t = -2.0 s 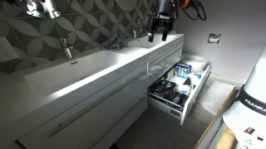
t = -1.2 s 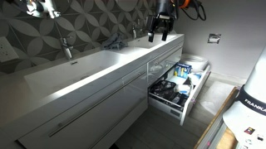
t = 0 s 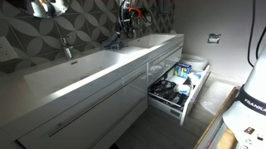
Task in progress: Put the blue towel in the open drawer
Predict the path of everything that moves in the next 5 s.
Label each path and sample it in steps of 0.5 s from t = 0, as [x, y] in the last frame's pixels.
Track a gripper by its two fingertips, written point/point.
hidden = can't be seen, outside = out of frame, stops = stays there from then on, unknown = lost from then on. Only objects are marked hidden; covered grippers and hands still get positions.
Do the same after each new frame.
blue towel: [114, 43] [114, 43] [114, 43] [114, 43] [114, 43] [114, 43] [115, 42] [123, 37] [136, 28] [163, 28] [178, 41]
gripper: [128, 34]/[120, 37] [122, 39]/[115, 42] [121, 38]/[114, 41] [121, 38]/[112, 41] [120, 37]/[111, 39] [120, 41]/[113, 43] [119, 41]/[116, 42] [119, 32]/[117, 32] [139, 14]/[136, 14] [166, 12]/[163, 12] [177, 29]/[174, 30]

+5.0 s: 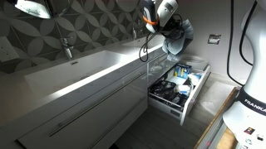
blue towel: [178, 41] [176, 55] [176, 55] [184, 62] [189, 70] [185, 78] [183, 82] [182, 83] [182, 86] [182, 89] [182, 90]
gripper: [177, 29]/[174, 30] [176, 47]/[173, 48] [175, 47]/[172, 48] [184, 51]/[181, 52] [189, 59]/[186, 60] [186, 68]/[183, 69] [183, 73]/[180, 74] [182, 74]/[179, 74] [181, 79]/[178, 80] [181, 82]/[178, 83] [180, 84]/[177, 85]

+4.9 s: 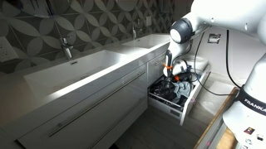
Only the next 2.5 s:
gripper: [180, 84]/[178, 85] [179, 84]/[175, 85] [179, 77]/[171, 80] [182, 74]/[174, 77] [189, 73]/[182, 77] [192, 70]/[187, 75]

